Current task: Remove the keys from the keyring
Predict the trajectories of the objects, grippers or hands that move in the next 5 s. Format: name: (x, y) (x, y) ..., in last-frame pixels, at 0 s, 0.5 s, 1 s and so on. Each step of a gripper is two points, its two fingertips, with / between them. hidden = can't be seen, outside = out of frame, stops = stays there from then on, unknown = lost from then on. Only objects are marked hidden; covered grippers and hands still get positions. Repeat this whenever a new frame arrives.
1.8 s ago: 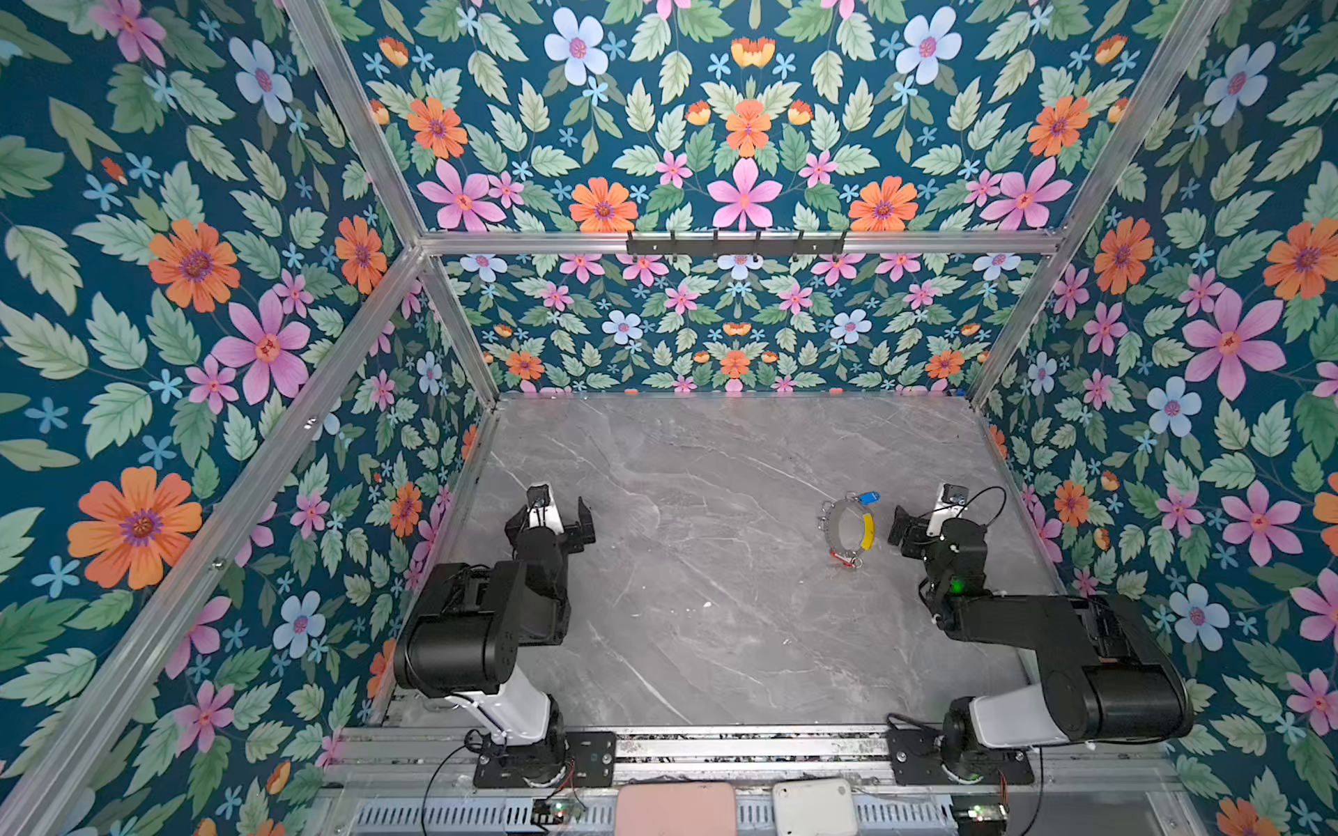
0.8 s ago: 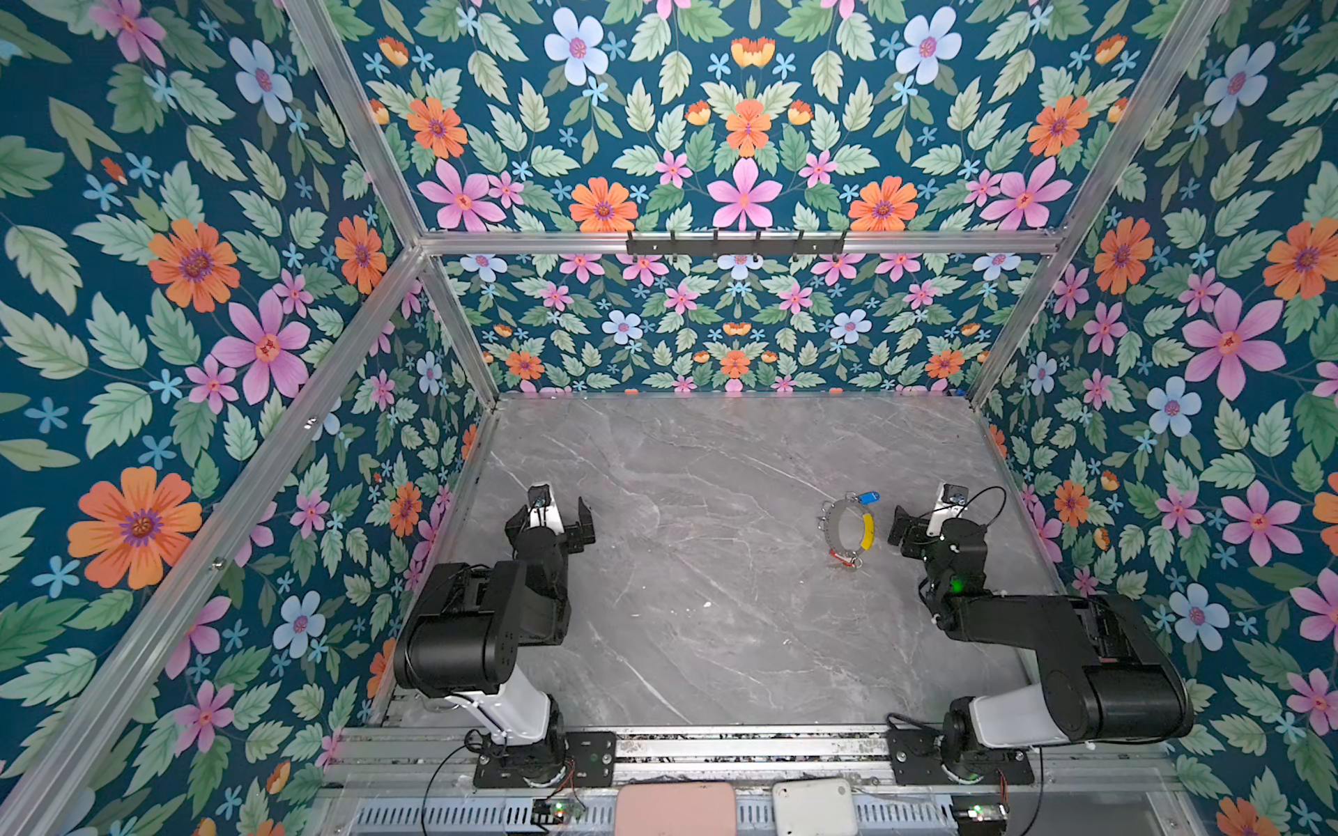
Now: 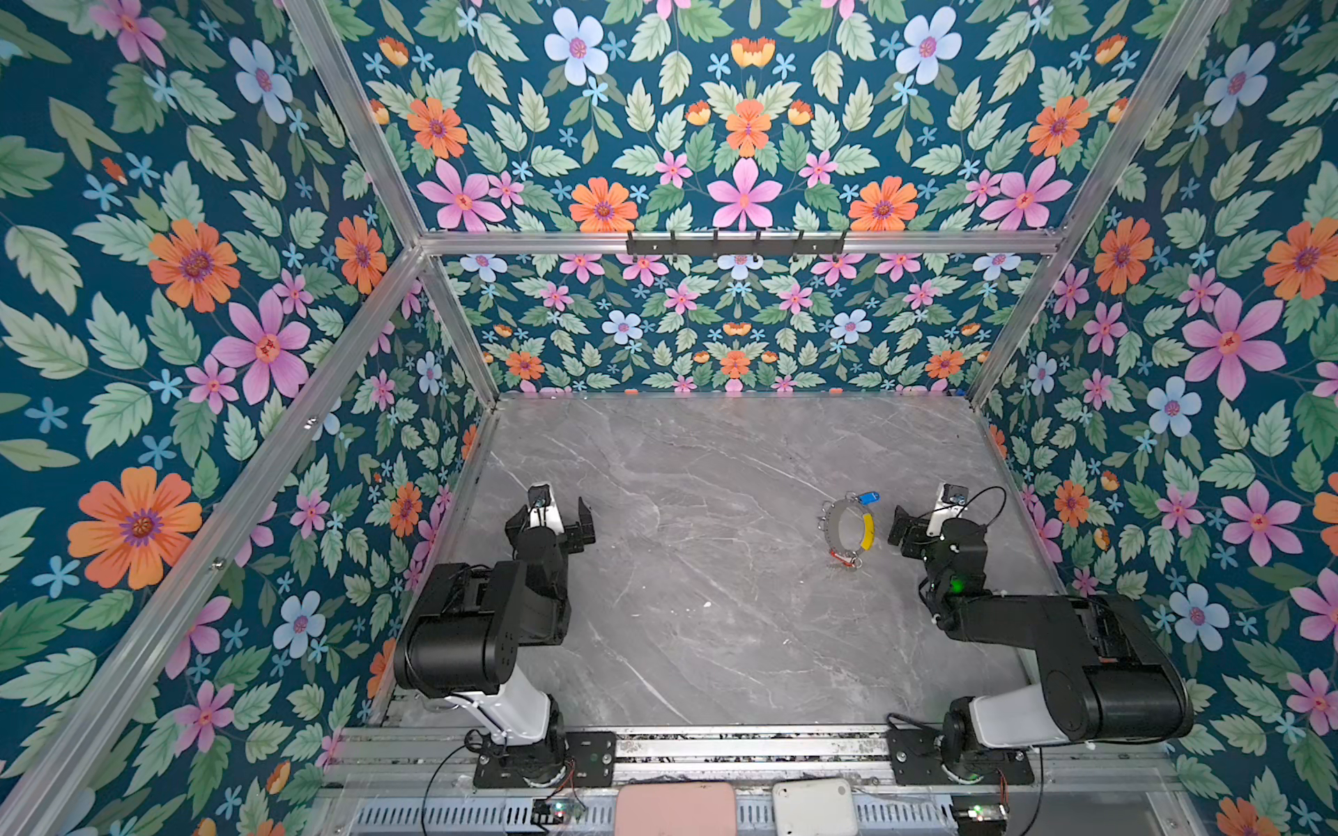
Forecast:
metal keyring with coloured keys: (849, 529) (849, 529) (849, 529) (849, 529) (849, 529) (849, 529) (849, 530) (839, 534) (814, 543) (790, 552) (767, 571)
robot's left gripper: (525, 507)/(576, 500) (495, 489)/(546, 466) (516, 508)/(544, 471) (607, 514)/(632, 495) (623, 528)/(648, 511) (627, 530)/(651, 514) (629, 529)/(653, 513) (630, 526)/(656, 509) (627, 507)/(661, 494) (661, 495)/(685, 495) (716, 509)/(725, 520)
robot's right gripper: (900, 509)/(951, 519) (936, 475)/(988, 497) (920, 487)/(950, 517) (849, 533)/(869, 537) (851, 549)/(865, 550) (847, 552)/(859, 552) (851, 556)/(860, 556) (853, 555)/(854, 555) (839, 534)/(839, 534) (804, 527)/(805, 526) (779, 537)/(779, 536)

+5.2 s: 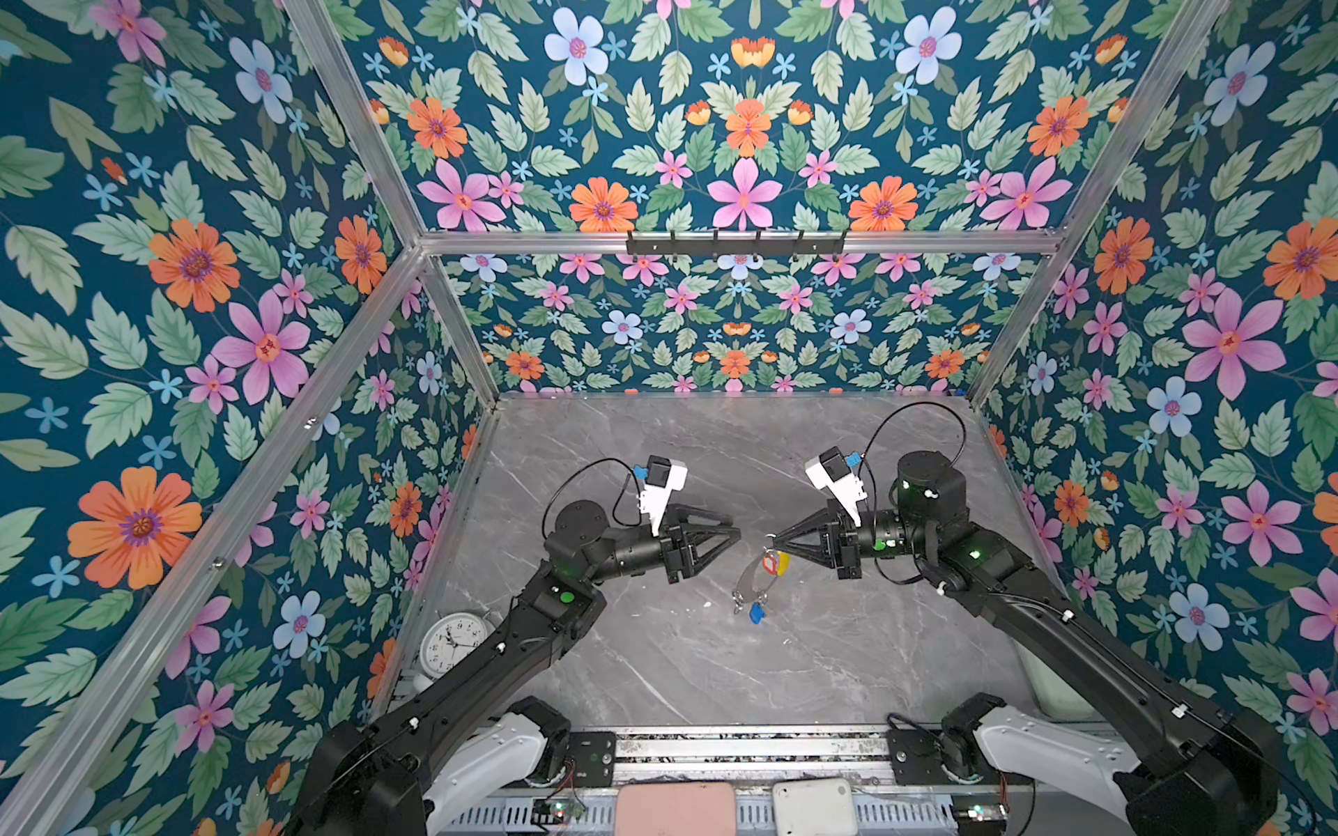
robot's left gripper: (732, 520)/(739, 533) (749, 534)/(751, 544) (759, 548)/(759, 551) (757, 544)/(757, 544) (756, 541)/(756, 541) (755, 540)/(756, 540) (751, 534)/(751, 534) (746, 526)/(750, 539) (743, 534)/(751, 550) (760, 545)/(765, 558) (765, 558)/(767, 564)
robot's right gripper: (774, 542)/(774, 541) (767, 547)/(767, 546) (765, 548)/(765, 547) (773, 547)/(775, 528) (792, 528)/(804, 509) (769, 540)/(768, 524) (759, 533)/(758, 527) (756, 530)/(756, 529) (770, 542)/(770, 542) (775, 562)/(775, 561) (775, 562)/(775, 561)

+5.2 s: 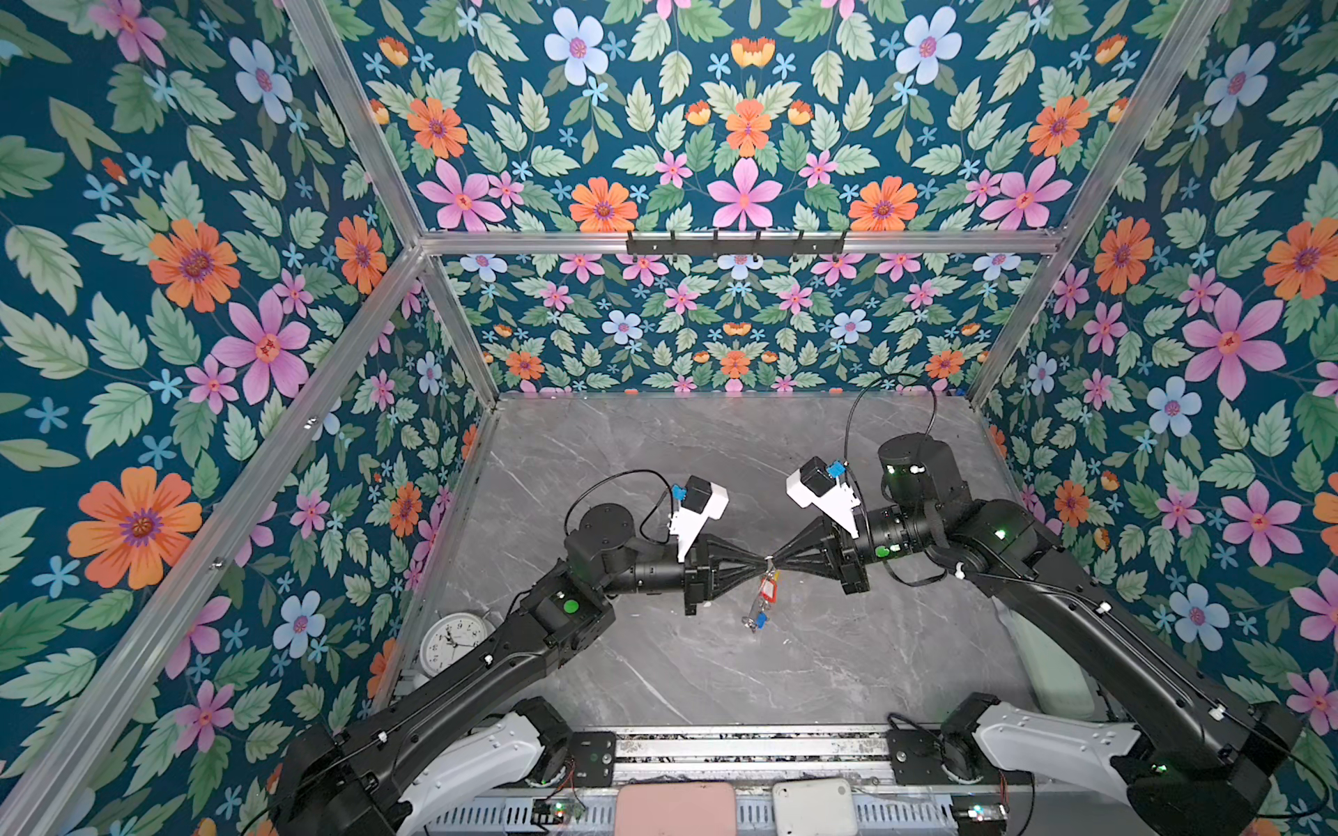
metal keyring with coloured keys: (763, 596) (761, 586) (749, 565) (743, 553) (744, 552) (745, 555) (751, 569) (756, 583) (758, 593) (757, 595) (751, 585)
robot's left gripper: (766, 563)/(767, 564) (763, 559)/(764, 559) (744, 529)/(744, 529) (740, 519)/(740, 520) (740, 521)/(740, 521) (740, 520)/(740, 521) (733, 517)/(739, 534) (747, 536)/(754, 554) (757, 555)/(760, 564) stops
robot's right gripper: (774, 562)/(774, 561) (770, 559)/(771, 539) (769, 521)/(772, 505) (752, 515)/(752, 502) (751, 515)/(751, 511) (751, 516)/(751, 514) (756, 523)/(756, 522) (766, 550)/(766, 550) (766, 556)/(766, 556) (764, 557)/(764, 556) (762, 556)/(764, 538)

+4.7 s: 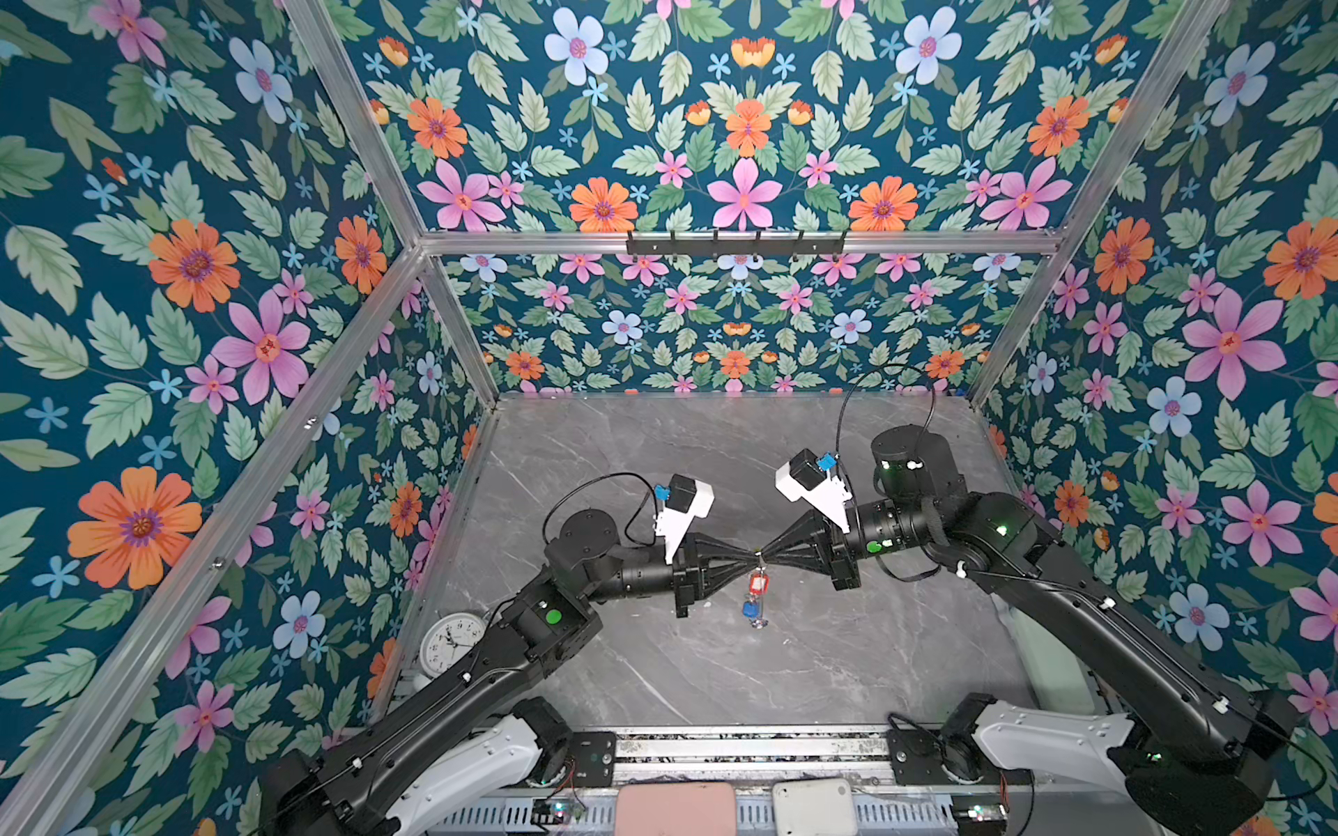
metal keyring with coloured keys: (757, 594) (746, 577) (741, 564) (736, 559) (736, 563) (730, 561) (737, 571) (740, 584) stops
robot's left gripper: (759, 561)/(759, 561) (740, 541)/(741, 541) (734, 525)/(734, 526) (735, 527)/(735, 528) (736, 529)/(736, 529) (737, 529)/(737, 530) (733, 534)/(733, 535) (732, 544)/(732, 544) (736, 555)/(736, 555) stops
robot's right gripper: (763, 556)/(763, 555) (765, 543)/(769, 523) (759, 545)/(762, 524) (747, 556)/(748, 539) (741, 555)/(741, 542) (735, 552)/(735, 547) (739, 555)/(739, 553) (749, 567)/(749, 566) (760, 552)/(760, 551) (756, 558)/(756, 557) (753, 561)/(753, 559)

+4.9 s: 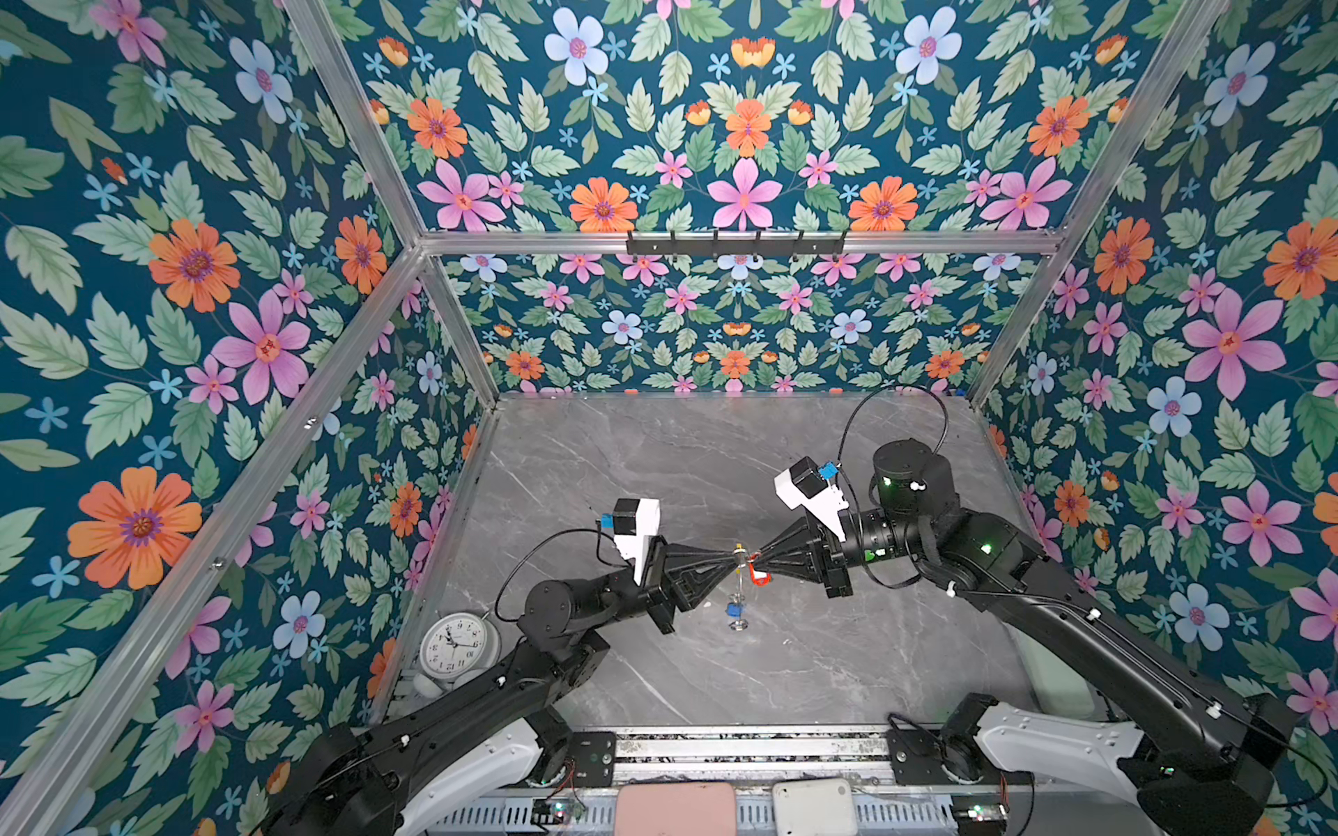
robot's right gripper: (754, 561)/(754, 559) (752, 561)/(751, 560) (745, 561)/(744, 559) (734, 562)/(734, 561) (744, 556)/(744, 555) (742, 554)/(742, 553) (727, 562)/(726, 560) (720, 563)/(720, 562) (708, 565)/(707, 563) (719, 567)/(719, 566) (747, 577)/(749, 559)

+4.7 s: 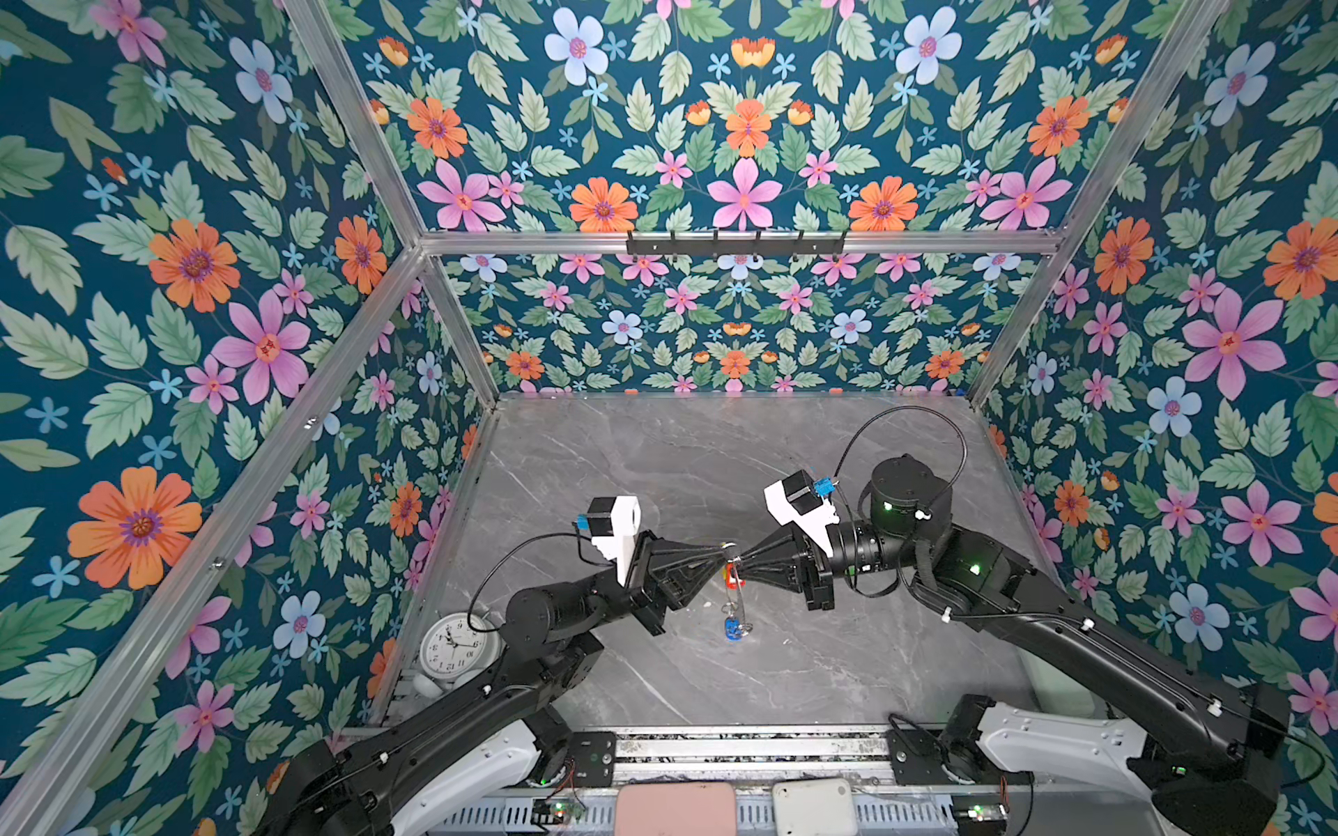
metal keyring with coloured keys: (734, 594) (739, 579) (745, 565) (749, 573) (745, 573) (753, 573) (757, 576) (755, 578) (754, 579) (755, 585) (761, 587)
robot's left gripper: (725, 552)/(725, 552) (740, 537)/(740, 538) (747, 531)/(747, 532) (749, 536)/(749, 536) (750, 539)/(750, 540) (748, 540)/(748, 541) (747, 544)/(747, 545) (749, 546)/(749, 547) (752, 546)/(753, 546) (753, 551)/(753, 551) (761, 559)/(761, 559)
robot's right gripper: (732, 569)/(732, 566) (761, 574)/(767, 551) (775, 552)/(786, 527) (752, 573)/(760, 546) (747, 567)/(750, 556) (747, 561)/(747, 559) (759, 566)/(759, 565) (765, 565)/(766, 564) (770, 562)/(771, 561) stops

